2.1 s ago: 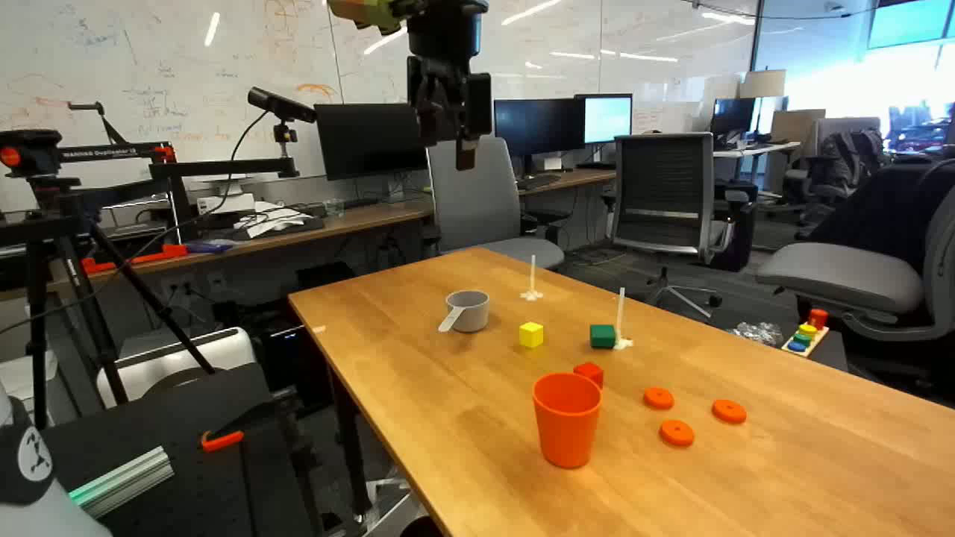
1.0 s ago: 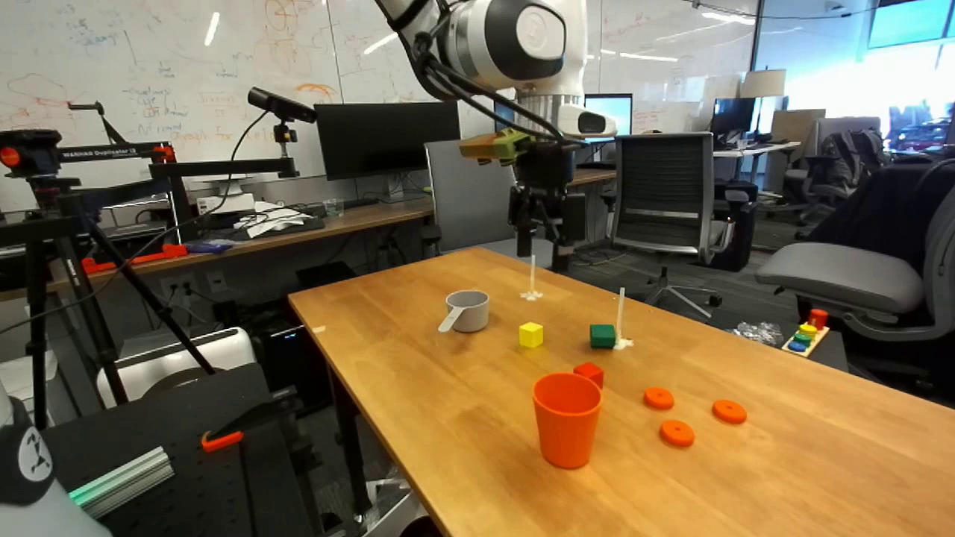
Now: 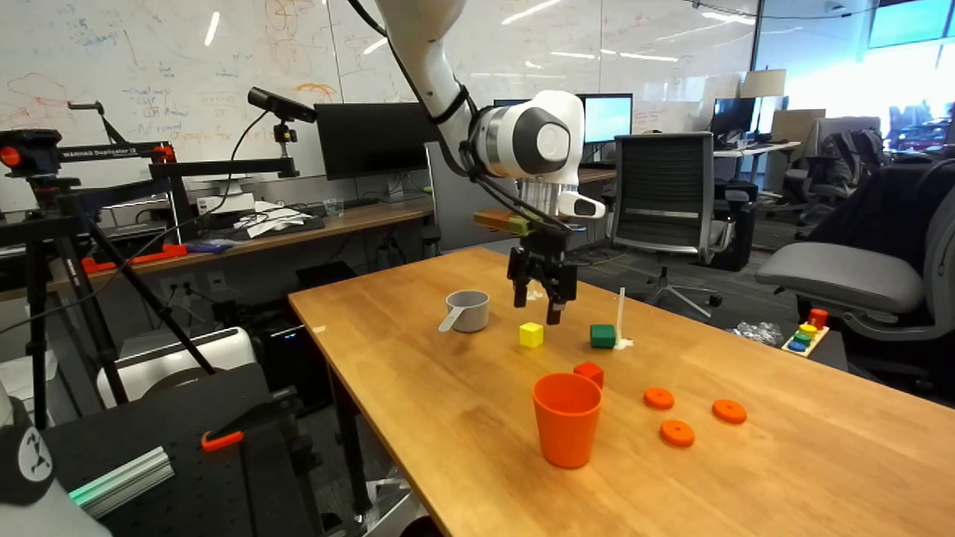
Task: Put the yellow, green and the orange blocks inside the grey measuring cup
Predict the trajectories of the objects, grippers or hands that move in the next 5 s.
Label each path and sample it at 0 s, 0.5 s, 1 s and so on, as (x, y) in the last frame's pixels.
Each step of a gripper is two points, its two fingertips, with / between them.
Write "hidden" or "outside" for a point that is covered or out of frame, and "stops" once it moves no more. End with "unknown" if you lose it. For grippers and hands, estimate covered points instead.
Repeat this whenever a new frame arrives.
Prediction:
yellow block: (531, 334) (531, 334) (533, 332) (523, 297) (491, 259) (473, 263) hidden hidden hidden hidden hidden
gripper: (552, 324)/(521, 308) (550, 331)/(520, 316) (541, 344)/(526, 333) (541, 301)/(531, 294) (494, 257)/(486, 250) (469, 291)/(463, 281) (483, 305)/(468, 283) (549, 277)/(520, 264) (588, 297)/(566, 277) (596, 311)/(581, 286) (579, 344)/(577, 318)

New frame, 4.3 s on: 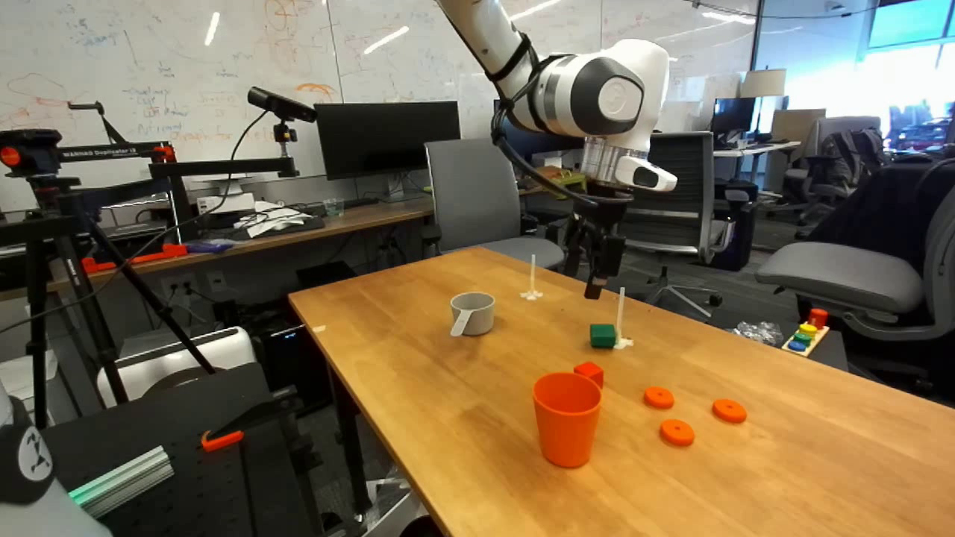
green block: (601, 336) (601, 336) (601, 336) (601, 336) (603, 337) (594, 328) (562, 297) (525, 274) (505, 285) (497, 276) (480, 283)
gripper: (591, 299)/(570, 279) (588, 333)/(581, 306) (584, 341)/(586, 316) (600, 343)/(600, 322) (599, 366)/(595, 347) (603, 357)/(600, 349) (556, 319)/(556, 318) (510, 290)/(510, 289) (490, 303)/(490, 302) (482, 293)/(482, 293) (463, 298)/(463, 297)

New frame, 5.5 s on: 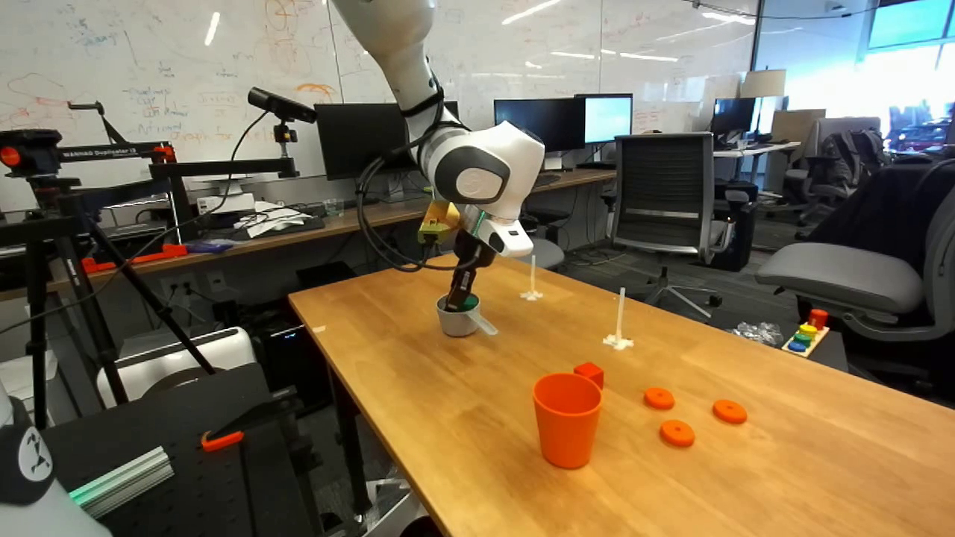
gripper: (448, 314)/(449, 305) (473, 303)/(473, 280) (506, 271)/(503, 248) (592, 314)/(587, 287) (609, 365)/(600, 337) (607, 370)/(580, 351) (634, 389)/(592, 376) (635, 386)/(595, 371) (625, 376)/(588, 360) (618, 385)/(586, 362) (612, 389)/(591, 370)

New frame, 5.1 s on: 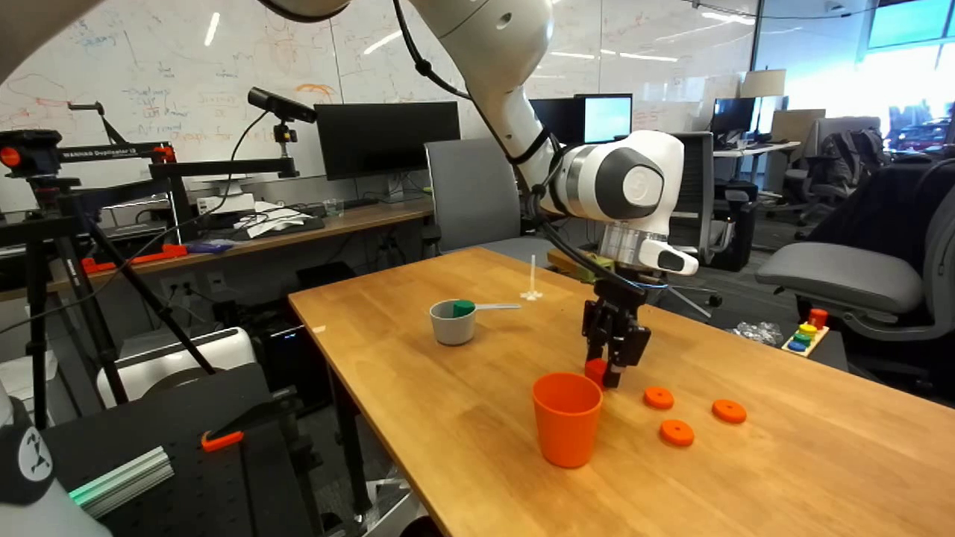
orange block: (598, 373) (578, 329) (521, 267) (485, 271) (474, 268) (476, 258) (459, 261) (449, 282) (458, 304) (453, 326) (442, 352)
gripper: (611, 388)/(592, 371) (586, 337)/(577, 327) (525, 276)/(519, 267) (481, 279)/(477, 269) (476, 277)/(472, 267) (485, 266)/(481, 256) (464, 267)/(460, 257) (444, 292)/(440, 282) (467, 313)/(462, 299) (475, 315)/(464, 288) (475, 315)/(465, 288)

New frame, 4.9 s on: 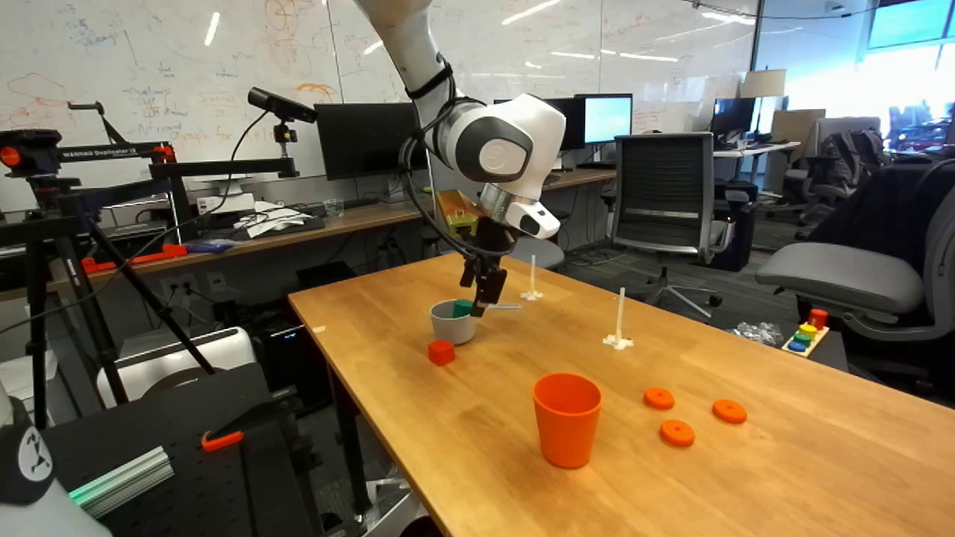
gripper: (475, 315)/(464, 288) (482, 314)/(471, 287) (478, 300)/(469, 274) (425, 333)/(424, 310) (461, 359)/(448, 339) (489, 365)/(472, 341) (476, 364)/(462, 339) (474, 362)/(460, 337) (464, 359)/(451, 334) (457, 358)/(444, 334) (451, 360)/(439, 337)

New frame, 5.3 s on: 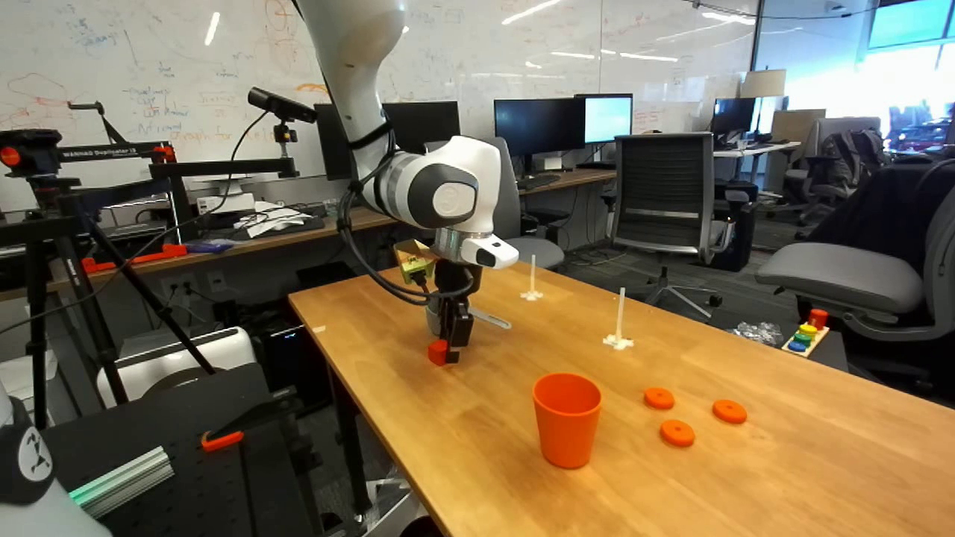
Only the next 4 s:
orange block: (440, 352) (444, 353) (450, 328) (460, 285) (468, 269) (471, 275) (455, 274) (427, 267) (424, 268)
gripper: (451, 361)/(444, 344) (454, 360)/(450, 348) (457, 342)/(453, 330) (472, 283)/(467, 272) (474, 273)/(471, 262) (481, 284)/(478, 272) (464, 284)/(461, 272) (430, 274)/(428, 262) (434, 283)/(433, 271)

